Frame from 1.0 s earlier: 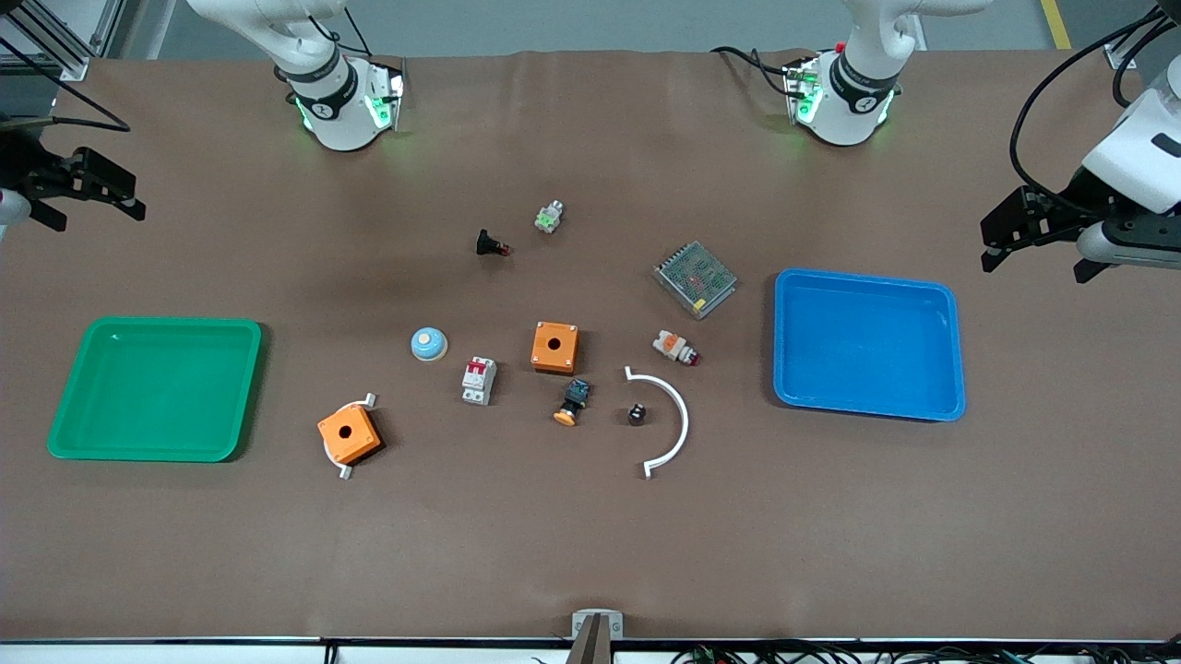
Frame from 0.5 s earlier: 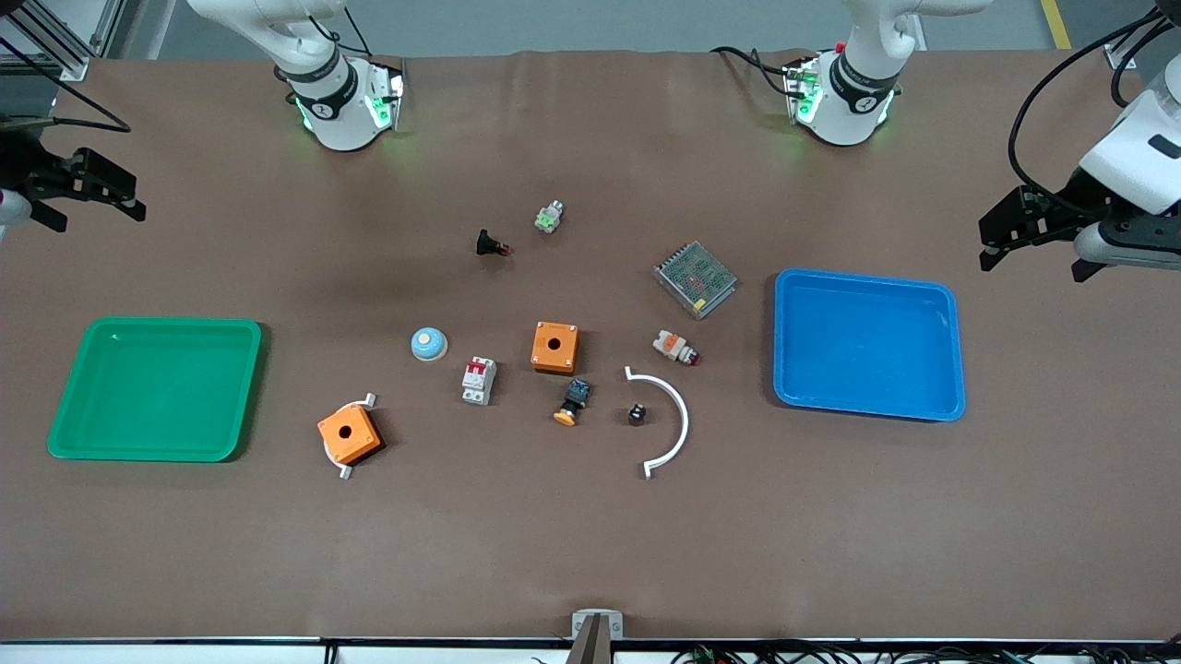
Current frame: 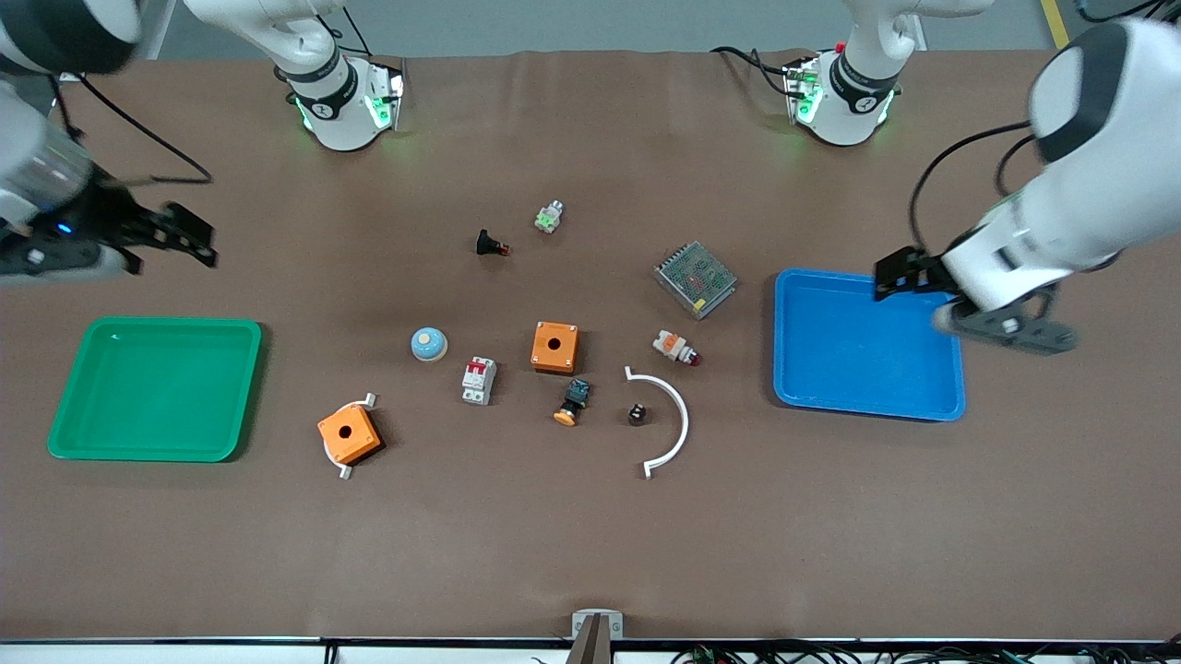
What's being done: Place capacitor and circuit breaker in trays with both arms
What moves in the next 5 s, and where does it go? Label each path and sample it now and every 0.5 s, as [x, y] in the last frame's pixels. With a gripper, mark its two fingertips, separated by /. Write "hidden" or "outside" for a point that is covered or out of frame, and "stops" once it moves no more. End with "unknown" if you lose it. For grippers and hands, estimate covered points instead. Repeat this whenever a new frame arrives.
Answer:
white and red circuit breaker: [478, 380] [478, 380] [478, 380] [478, 380] [474, 380] [418, 376] [293, 366] [177, 369] [165, 366] [183, 374] [189, 381]
robot's left gripper: [875, 296]/[941, 311] [729, 344]/[788, 353] [641, 391]/[694, 399] [608, 408]/[658, 414] [614, 417]/[652, 422] [616, 416]/[641, 420] [620, 419]/[638, 422] [640, 432]/[660, 432] [743, 427]/[764, 427] [839, 397]/[860, 400] [855, 371]/[874, 376]
robot's right gripper: [145, 269]/[214, 262] [318, 341]/[377, 344] [432, 376]/[481, 383] [456, 389]/[492, 394] [465, 389]/[486, 392] [405, 387]/[428, 389] [273, 386]/[297, 384] [167, 386]/[191, 380] [153, 383]/[175, 375] [172, 389]/[193, 381] [176, 397]/[207, 385]

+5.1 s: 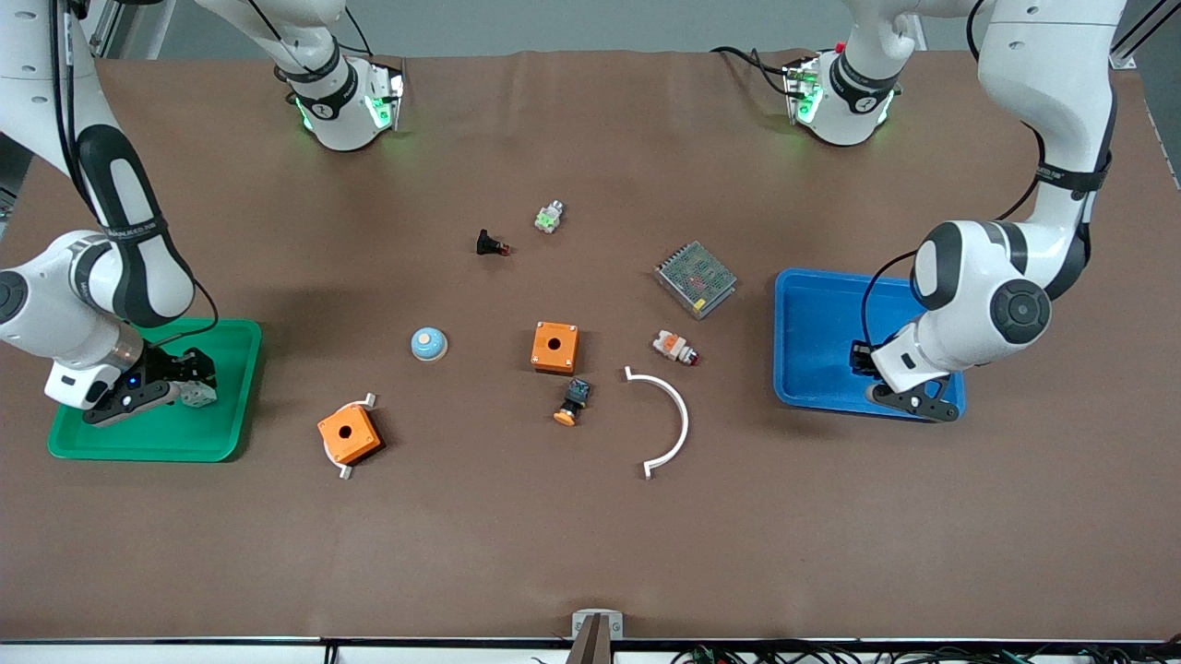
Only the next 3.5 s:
robot's left gripper: [856, 370]/[874, 375] [847, 365]/[865, 370] [849, 377]/[898, 392] [883, 381]/[943, 391] [939, 342]/[1009, 346] [997, 270]/[1075, 274] [1008, 263]/[1088, 267] [1010, 295]/[1093, 297]
robot's right gripper: [173, 399]/[210, 384] [148, 400]/[198, 378] [165, 351]/[222, 338] [116, 284]/[186, 276] [98, 247]/[169, 239] [86, 240]/[156, 235] stops

